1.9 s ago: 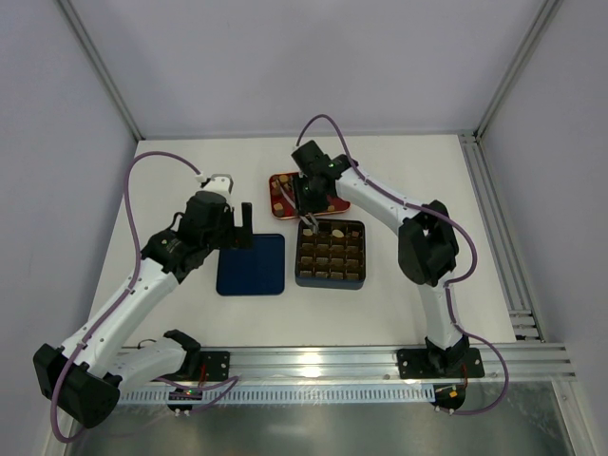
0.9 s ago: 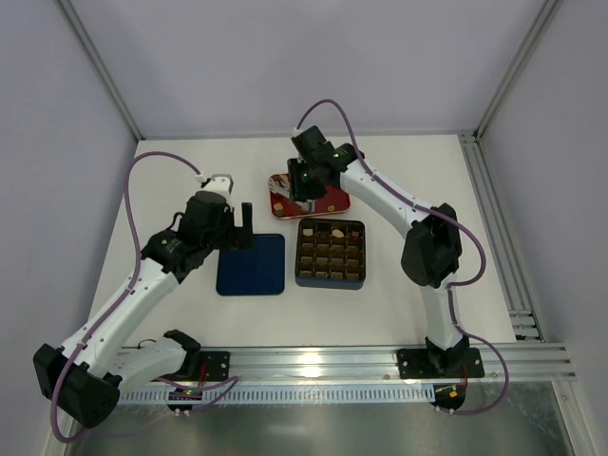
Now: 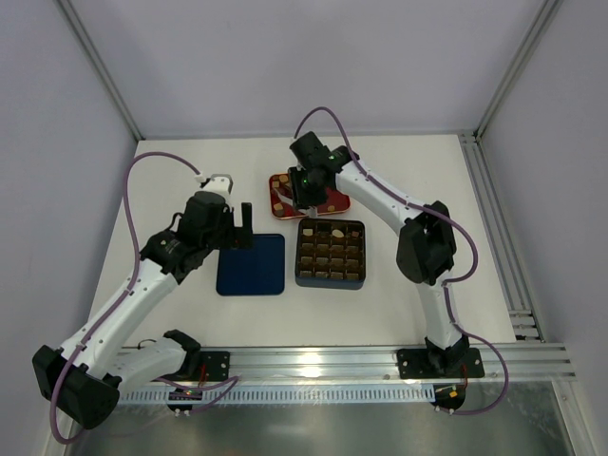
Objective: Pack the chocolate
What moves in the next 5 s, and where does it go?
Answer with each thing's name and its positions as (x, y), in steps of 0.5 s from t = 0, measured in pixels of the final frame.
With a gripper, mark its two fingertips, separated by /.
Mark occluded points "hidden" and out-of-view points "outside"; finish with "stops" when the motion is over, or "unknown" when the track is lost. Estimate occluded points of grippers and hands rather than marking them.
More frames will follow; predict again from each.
metal tongs: (296, 201) (294, 200) (294, 200) (301, 198) (309, 200) (320, 206) (337, 225) (338, 246) (336, 252) stops
reddish-brown chocolate: (281, 191) (278, 188) (279, 188) (286, 186) (292, 187) (299, 189) (311, 204) (309, 226) (309, 235) (310, 238) (311, 240)
right gripper: (295, 208)/(304, 204) (293, 206)/(301, 202) (294, 207)/(302, 203) (301, 205)/(310, 201) (309, 206)/(318, 203) (321, 214)/(329, 209) (341, 235)/(350, 230) (342, 256)/(352, 251) (340, 263)/(350, 258) stops

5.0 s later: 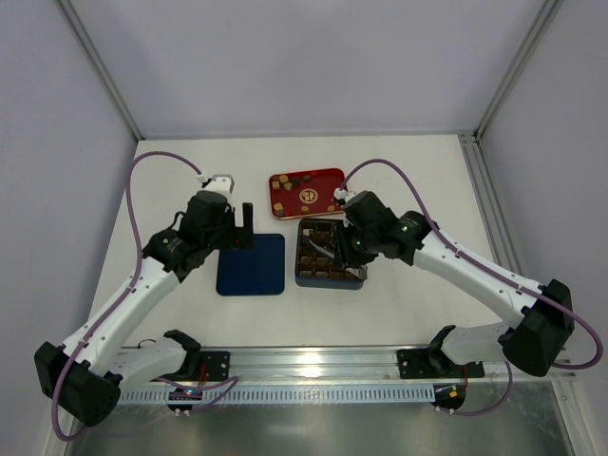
metal tongs: (336, 256) (336, 256) (331, 242) (324, 193) (318, 184) (315, 187) (311, 189) (312, 191) (315, 187) (325, 191) (347, 223)
dark chocolate: (296, 182) (296, 182) (296, 182) (296, 182) (296, 182) (296, 182) (296, 182) (297, 181) (299, 175) (306, 176) (323, 202)
right gripper: (337, 265)/(348, 260) (337, 266)/(349, 260) (336, 253)/(347, 248) (327, 200)/(337, 197) (319, 189)/(328, 186) (315, 192)/(325, 189) (310, 195)/(319, 191) (311, 196)/(319, 192) (315, 192)/(322, 188) (327, 198)/(336, 195) (352, 233)/(361, 229)

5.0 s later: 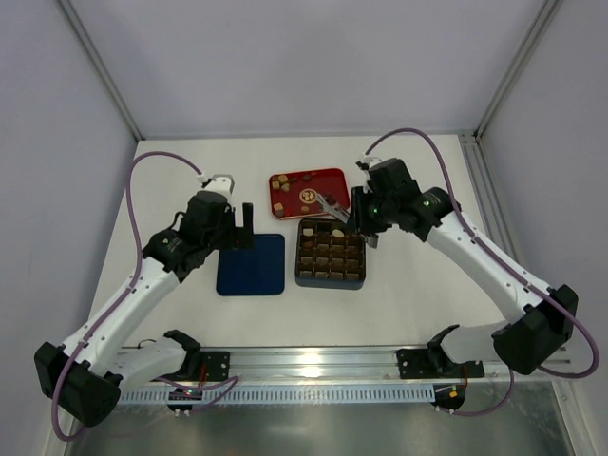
metal tongs: (347, 220) (351, 252) (352, 260) (352, 259) (342, 235) (309, 200) (301, 210) (300, 214) (302, 215) (305, 214) (307, 209)
dark chocolate: (323, 199) (324, 231) (327, 240) (323, 245) stops
dark chocolate: (279, 213) (279, 213) (279, 213) (279, 213) (279, 213) (279, 213) (279, 213) (279, 213) (280, 211) (285, 205) (288, 200)
right gripper: (351, 230)/(361, 226) (353, 262)/(363, 257) (352, 269)/(362, 264) (352, 270)/(364, 264) (346, 248)/(358, 243) (311, 210)/(322, 205) (302, 217)/(313, 212) (300, 219)/(312, 215) (303, 220)/(312, 216) (305, 220)/(313, 215) (307, 215)/(315, 210)

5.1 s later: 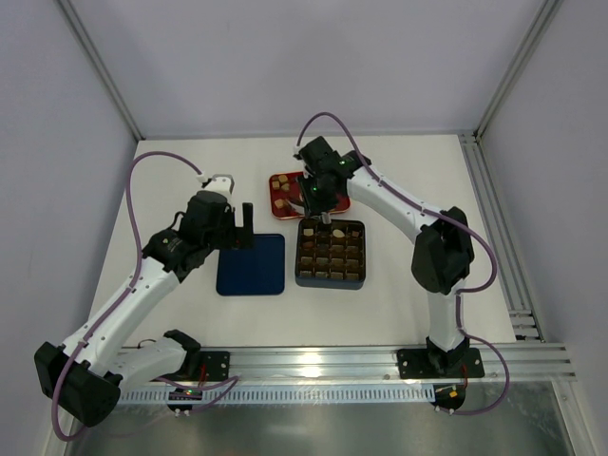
metal tongs: (308, 209) (311, 203) (328, 207) (358, 234) (366, 256) (366, 261) (365, 260) (365, 250) (382, 210) (399, 189) (402, 188)
dark chocolate: (289, 199) (291, 194) (305, 190) (332, 211) (342, 234) (342, 241) (340, 243) stops
right gripper: (307, 215)/(315, 210) (311, 209)/(319, 205) (331, 215)/(340, 212) (361, 246)/(370, 242) (368, 267)/(377, 263) (367, 271)/(376, 266) (366, 270)/(377, 265) (367, 260)/(379, 255) (382, 220)/(394, 217) (395, 198)/(408, 198) (393, 198)/(410, 201)

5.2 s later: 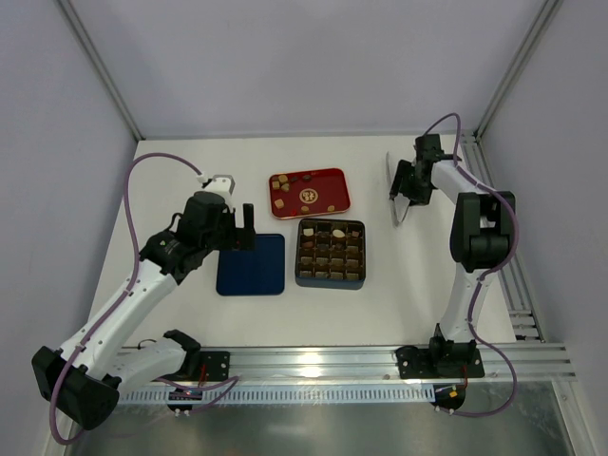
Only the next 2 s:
right gripper: (392, 198)/(410, 202) (388, 201)/(414, 210) (387, 197)/(410, 203) (378, 217)/(400, 221) (367, 247)/(389, 251)

